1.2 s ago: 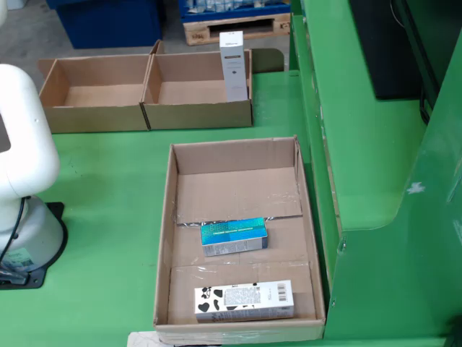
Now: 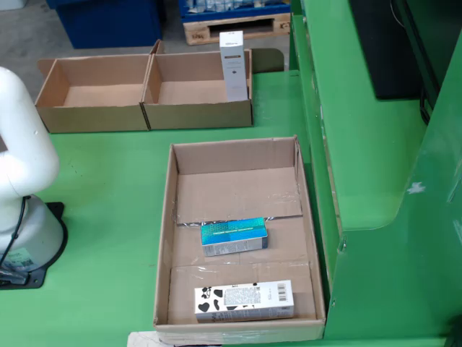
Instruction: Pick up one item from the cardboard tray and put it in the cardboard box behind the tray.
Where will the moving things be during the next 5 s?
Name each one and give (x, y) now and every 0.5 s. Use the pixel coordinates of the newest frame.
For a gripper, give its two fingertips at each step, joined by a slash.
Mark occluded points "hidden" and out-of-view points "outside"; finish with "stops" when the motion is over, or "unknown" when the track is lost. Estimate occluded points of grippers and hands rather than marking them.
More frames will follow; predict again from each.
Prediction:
red-pink carton: hidden (30, 3) (66, 9) (137, 23) (199, 38) (190, 51) (179, 69) (181, 75) stops
robot's right gripper: outside outside outside (161, 20)/(178, 11) (187, 34)/(201, 28) (179, 39)/(193, 31) (167, 66)/(180, 58) (167, 66)/(180, 58) (167, 66)/(180, 58) (165, 66)/(181, 57) (157, 68)/(184, 52)

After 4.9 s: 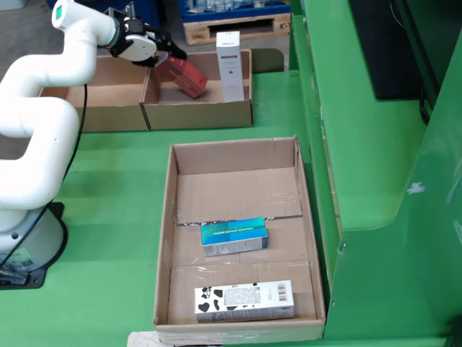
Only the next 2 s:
red-pink carton: (181, 75) (180, 90) (180, 100) stops
robot's right gripper: (159, 68)/(183, 53) (152, 66)/(184, 45) stops

